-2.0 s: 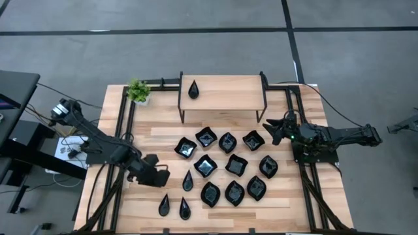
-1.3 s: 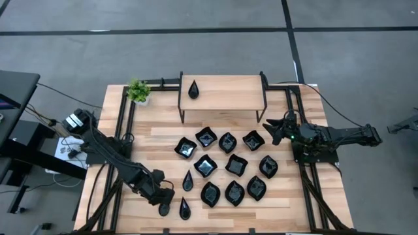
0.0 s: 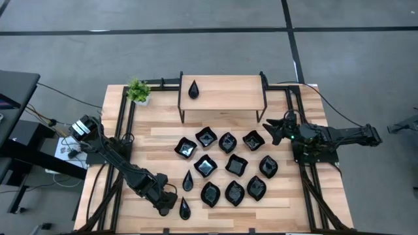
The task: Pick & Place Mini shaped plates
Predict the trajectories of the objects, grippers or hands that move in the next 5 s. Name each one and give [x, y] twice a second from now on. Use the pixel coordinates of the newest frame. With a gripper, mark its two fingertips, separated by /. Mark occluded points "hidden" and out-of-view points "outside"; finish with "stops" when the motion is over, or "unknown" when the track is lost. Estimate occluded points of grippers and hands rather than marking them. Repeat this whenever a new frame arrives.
black teardrop mini plate: [164, 206] [165, 206] [165, 207] [177, 175] [185, 146] [192, 116] [195, 100] [196, 87] [197, 76] [195, 79] [194, 83]
robot's left gripper: [161, 201]/[165, 203] [163, 202]/[163, 202] [162, 203]/[163, 203] [176, 170]/[176, 170] [187, 147]/[187, 147] [192, 112]/[192, 112] [186, 89]/[186, 89] [192, 77]/[192, 77] [193, 71]/[194, 71] [193, 74]/[193, 74] [192, 81]/[192, 81]

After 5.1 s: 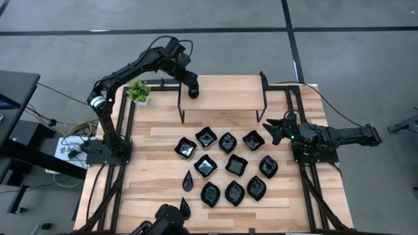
robot's left gripper: [192, 81]/[192, 81] [191, 80]/[191, 80] [191, 82]/[191, 82] [193, 83]/[193, 83] [190, 82]/[190, 82] [191, 83]/[191, 83] [192, 83]/[192, 83] [192, 84]/[193, 84] [192, 83]/[193, 84] [195, 78]/[196, 79] [206, 80]/[207, 82]

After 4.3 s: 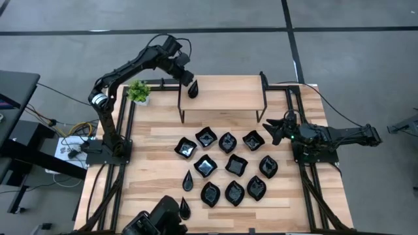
robot's left gripper: [191, 80]/[193, 81] [205, 79]/[207, 81] [207, 83]/[208, 85] [205, 83]/[206, 85] [201, 82]/[203, 84] [196, 79]/[198, 81] [184, 120]/[186, 121] [182, 164]/[185, 164] [181, 174]/[184, 175] [184, 180]/[190, 181] [183, 180]/[189, 181]

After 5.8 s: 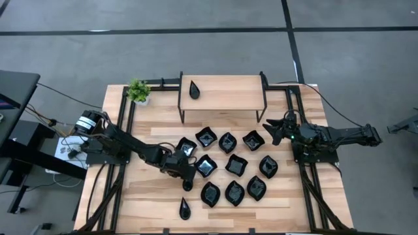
black teardrop mini plate: [187, 181] [188, 181] [189, 181] [186, 180] [193, 122] [195, 92] [195, 85] [194, 87] stops
robot's left gripper: [185, 176]/[189, 177] [185, 177]/[189, 178] [187, 177]/[187, 177] [185, 176]/[185, 176] [191, 116]/[191, 116] [192, 86]/[192, 86] [190, 81]/[190, 81] [191, 84]/[191, 84] stops

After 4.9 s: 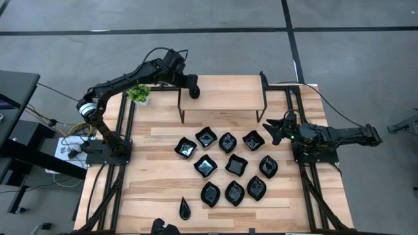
robot's left gripper: [191, 85]/[191, 85] [192, 85]/[192, 85] [191, 85]/[192, 85] [190, 79]/[193, 79] [196, 96]/[199, 98] [206, 87]/[208, 89] [205, 90]/[207, 92] [203, 91]/[205, 93] [204, 90]/[206, 92] [201, 91]/[203, 93] [197, 81]/[199, 83]

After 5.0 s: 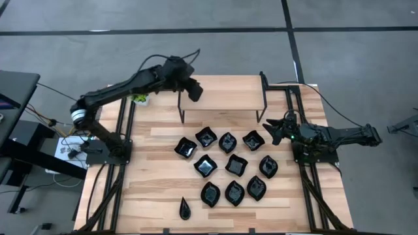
robot's left gripper: [197, 81]/[199, 83] [193, 87]/[195, 89] [193, 88]/[195, 91] [192, 90]/[194, 92] [192, 91]/[194, 93] [188, 86]/[190, 88] [174, 149]/[177, 150] [178, 195]/[181, 196] [177, 205]/[181, 205] [179, 206]/[182, 206] [179, 208]/[183, 209]

